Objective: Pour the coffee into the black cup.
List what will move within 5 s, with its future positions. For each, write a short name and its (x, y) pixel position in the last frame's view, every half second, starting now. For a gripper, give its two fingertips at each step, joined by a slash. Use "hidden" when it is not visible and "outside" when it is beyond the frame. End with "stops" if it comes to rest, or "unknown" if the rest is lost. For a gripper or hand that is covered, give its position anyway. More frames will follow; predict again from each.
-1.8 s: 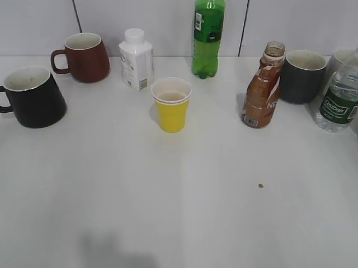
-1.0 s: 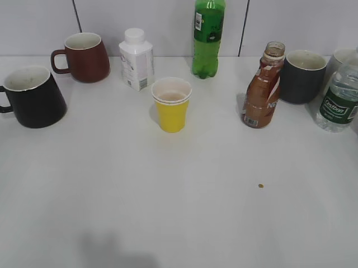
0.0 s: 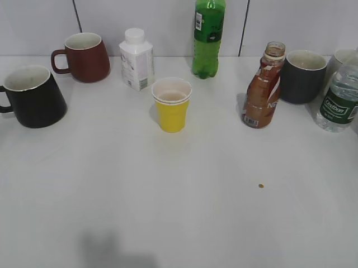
robot's left gripper: outside outside outside outside outside outside outside/(5, 95) outside/(0, 98) outside/(8, 93) outside/(10, 92) (12, 85)/(22, 87)

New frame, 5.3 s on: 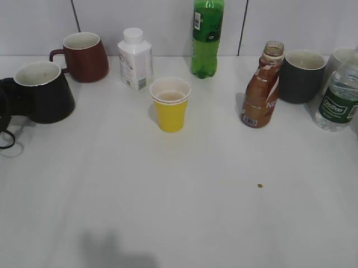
black mug with white interior: (44, 93) (44, 89) (56, 68) (68, 77) (80, 87) (87, 93) (87, 93) (87, 93) (87, 94) stops
robot's left gripper: (20, 83)/(24, 84) (21, 73)/(24, 74) (40, 50)/(43, 50) (76, 64)/(78, 65) (77, 67)/(79, 68) (77, 67)/(79, 68) (77, 67)/(79, 68) (77, 67)/(79, 68) stops
robot's right gripper: outside outside outside outside outside outside (319, 105)/(356, 92) (273, 105)/(305, 92) (252, 115)/(279, 105) (239, 102)/(263, 93) (238, 96)/(257, 89)

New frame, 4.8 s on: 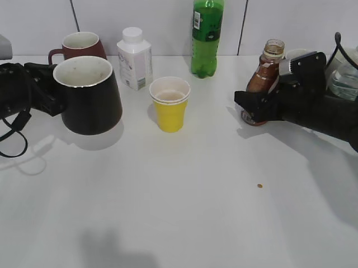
black mug with white interior: (87, 95) (88, 97) (130, 104) (178, 111) (214, 117) (241, 125) (250, 131) (252, 134) (252, 138) stops
brown coffee bottle: (263, 87) (263, 86) (274, 57) (287, 29) (293, 28) (297, 27) (297, 29) (297, 31) (297, 32) stops
robot's left gripper: (77, 70)/(79, 71) (77, 70)/(79, 71) (110, 74)/(111, 76) (181, 71)/(183, 73) (222, 72)/(224, 74) (240, 86)/(241, 88) (246, 89)/(248, 92) (249, 90)/(251, 93) (251, 93)/(253, 96) stops
robot's right gripper: (238, 97)/(258, 89) (238, 96)/(257, 89) (229, 89)/(245, 71) (257, 42)/(279, 15) (262, 44)/(280, 5) (265, 46)/(277, 2) (267, 46)/(275, 2) stops

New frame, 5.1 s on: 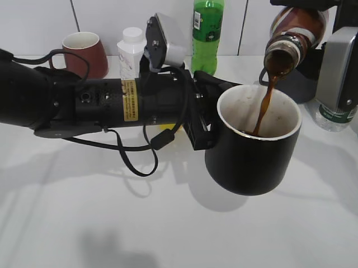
robot's right gripper: (270, 46)/(274, 3) (270, 46)/(273, 3) (270, 45)/(273, 3) (271, 45)/(273, 3) (271, 45)/(273, 3) (271, 44)/(273, 2) (271, 44)/(272, 3) (271, 43)/(271, 3) (272, 43)/(271, 3) (268, 40)/outside (268, 39)/outside

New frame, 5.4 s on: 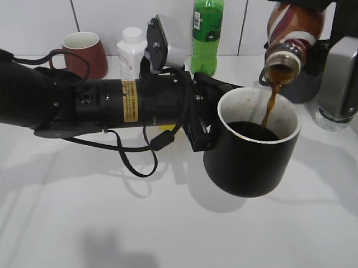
black mug with white interior: (251, 142) (246, 126) (230, 95) (154, 72) (86, 56) (52, 57) (55, 78) (64, 98) (66, 96) (67, 94) (67, 93)
brown coffee bottle: (293, 37) (294, 27) (296, 20) (297, 22) (298, 23) (298, 23) (298, 23) (298, 23) (298, 23) (298, 23) (293, 30)
robot's left gripper: (251, 96)/(253, 98) (247, 82)/(249, 85) (223, 54)/(225, 56) (152, 34)/(154, 36) (64, 27)/(66, 28) (21, 29)/(24, 29) (31, 65)/(33, 66) (42, 82)/(44, 82) (43, 81)/(46, 81) (39, 80)/(49, 81) (29, 92)/(41, 93)
robot's right gripper: (267, 40)/outside (257, 38)/outside (260, 35)/(282, 8) (261, 33)/(285, 12) stops

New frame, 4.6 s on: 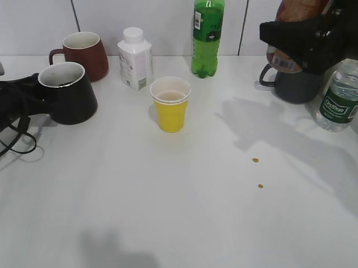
brown coffee bottle: (298, 23) (291, 32) (280, 53) (269, 78) (260, 91) (257, 93) (258, 93) (259, 93) (261, 92) stops
robot's left gripper: (39, 80)/(49, 82) (22, 92)/(33, 93) (11, 68)/(23, 70) (15, 67)/(28, 70) (16, 68)/(29, 71) (20, 69)/(32, 72) (19, 79)/(36, 83) (16, 91)/(41, 96) (28, 106)/(55, 113) (31, 133)/(58, 138) (18, 140)/(48, 143)
robot's right gripper: (262, 31)/(286, 11) (262, 32)/(285, 12) (249, 65)/(269, 52) (237, 100)/(255, 89) (234, 106)/(252, 96) (230, 107)/(251, 96) (232, 119)/(256, 109) (241, 123)/(266, 112) (252, 123)/(278, 111) (267, 122)/(295, 109) (276, 117)/(303, 103)

